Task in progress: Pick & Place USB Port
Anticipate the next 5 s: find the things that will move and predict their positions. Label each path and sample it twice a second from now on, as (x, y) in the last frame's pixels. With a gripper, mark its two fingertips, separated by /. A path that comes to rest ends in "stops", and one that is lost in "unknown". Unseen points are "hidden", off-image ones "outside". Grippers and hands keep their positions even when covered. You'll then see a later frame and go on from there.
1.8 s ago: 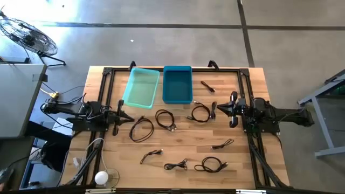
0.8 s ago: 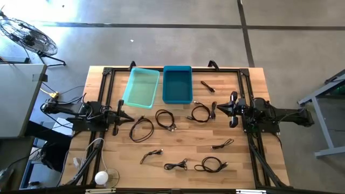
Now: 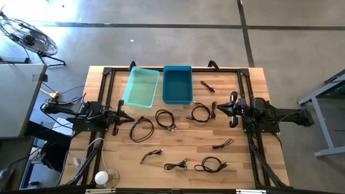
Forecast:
coiled black cable: (200, 112) (200, 112) (200, 112) (200, 112) (200, 112) (200, 112) (200, 112) (200, 112) (198, 109) (184, 87) (176, 78)
robot's left gripper: (135, 121)/(135, 121) (135, 118)/(135, 119) (135, 118)/(135, 118) (136, 116)/(136, 117) (136, 116)/(135, 117) (136, 111)/(136, 115) (136, 111)/(136, 118) (136, 112)/(135, 120) (135, 110)/(135, 118) stops
robot's right gripper: (217, 107)/(217, 106) (217, 107)/(217, 106) (217, 107)/(217, 106) (226, 100)/(226, 99) (209, 98)/(209, 95) (205, 113)/(206, 107) (203, 125)/(203, 119) (203, 123)/(203, 120) (202, 118)/(202, 118) (184, 92)/(184, 91) (177, 89)/(177, 89)

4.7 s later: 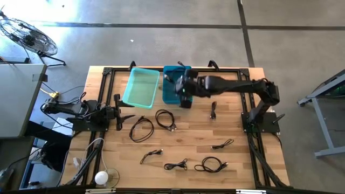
coiled black cable: (177, 77) (175, 83) (173, 90) stops
small bundled black cable: (213, 110) (213, 110) (213, 110) (213, 110) (213, 110) (213, 110) (213, 110) (213, 110) hidden (182, 111) (174, 116)
robot's left gripper: (135, 108)/(135, 115) (135, 108)/(135, 115) (134, 106)/(135, 113) (134, 104)/(135, 112) (133, 101)/(135, 108) (134, 104)/(136, 111) (135, 106)/(136, 113) (135, 106)/(136, 113) (134, 110)/(134, 119) (137, 104)/(138, 113) (157, 108)/(157, 117)
robot's right gripper: (181, 87)/(181, 86) (176, 93)/(176, 93) (171, 93)/(173, 88) (187, 85)/(190, 79) (208, 104)/(213, 100) (211, 114)/(216, 111) (212, 114)/(216, 111) (212, 113)/(213, 112) (208, 112)/(208, 111) (184, 112)/(184, 111) (177, 116)/(177, 115)

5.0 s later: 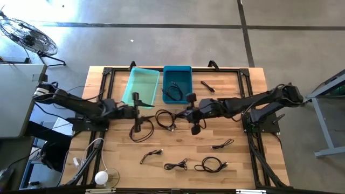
robot's left gripper: (157, 108)/(157, 117) (168, 111)/(168, 120) (171, 108)/(170, 117) (171, 111)/(170, 120) (171, 110)/(170, 119) (171, 109)/(170, 118) (171, 109)/(170, 118) (171, 109)/(170, 118) (171, 109)/(170, 118) (171, 109)/(170, 119) (183, 112)/(181, 121)

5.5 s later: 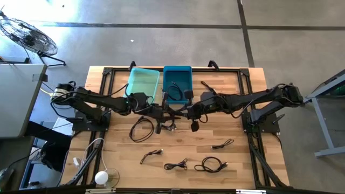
small bundled black cable: (172, 114) (166, 109) (161, 104) (144, 89) hidden (141, 99) stops
slim folded black cable: (208, 86) (208, 86) (208, 86) (208, 86) (208, 86) (208, 86) (208, 86) (208, 86) (208, 86) (207, 86) (200, 95)
robot's left gripper: (182, 116)/(181, 118) (180, 115)/(180, 116) (166, 104)/(166, 105) (147, 86)/(147, 87) (144, 79)/(145, 85) (143, 88)/(143, 96) (146, 106)/(145, 113) (144, 102)/(143, 110) (143, 101)/(143, 109) (144, 104)/(143, 112) (148, 101)/(148, 109)
robot's right gripper: (174, 114)/(174, 113) (174, 113)/(174, 108) (179, 99)/(181, 91) (178, 102)/(180, 94) (178, 104)/(180, 96) (185, 118)/(184, 110) (202, 92)/(205, 85) (208, 86)/(212, 81) (207, 89)/(211, 84) (207, 93)/(210, 89) (209, 92)/(209, 91)

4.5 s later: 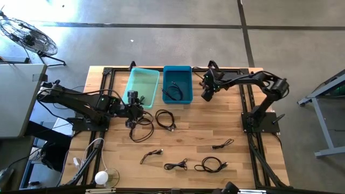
slim folded black cable: (207, 86) (200, 95) (193, 103) (185, 115) (176, 130) (174, 131) (174, 128) (162, 112) (147, 91) (146, 90) (144, 89)
robot's left gripper: (144, 104)/(143, 112) (148, 101)/(148, 109) (160, 109)/(158, 116) (170, 117)/(168, 124) (176, 125)/(174, 132) (176, 129)/(173, 136) (175, 130)/(175, 131) (173, 117)/(173, 117) (149, 88)/(149, 89) (144, 82)/(144, 82) (144, 88)/(144, 88)
robot's right gripper: (207, 93)/(210, 89) (209, 92)/(209, 91) (206, 100)/(206, 99) (184, 127)/(184, 125) (179, 132)/(178, 131) (178, 131)/(177, 129) (177, 129)/(177, 128) (179, 118)/(182, 108) (183, 118)/(188, 107) stops

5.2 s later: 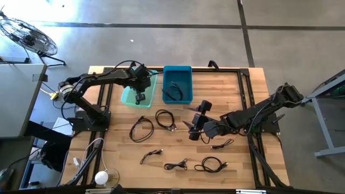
large looped black cable: (142, 129) (142, 129) (142, 129) (142, 129) (142, 129) (142, 129) (143, 128) (149, 124) (158, 123) (166, 126) (166, 126)
robot's left gripper: (144, 88)/(144, 89) (145, 85)/(145, 92) (150, 104)/(147, 111) (137, 132)/(133, 139) (141, 138)/(136, 146) (140, 136)/(136, 143) (140, 134)/(137, 141) (140, 135)/(140, 136) (153, 132)/(153, 133) (155, 134)/(155, 134) (156, 134)/(155, 134)
robot's right gripper: (183, 121)/(187, 109) (184, 122)/(188, 110) (185, 122)/(189, 110) (185, 124)/(189, 112) (185, 124)/(188, 112) (185, 128)/(188, 116) (185, 128)/(188, 116) (184, 131)/(184, 119) (180, 139)/(178, 127) (177, 133)/(177, 125) (177, 128)/(177, 128)

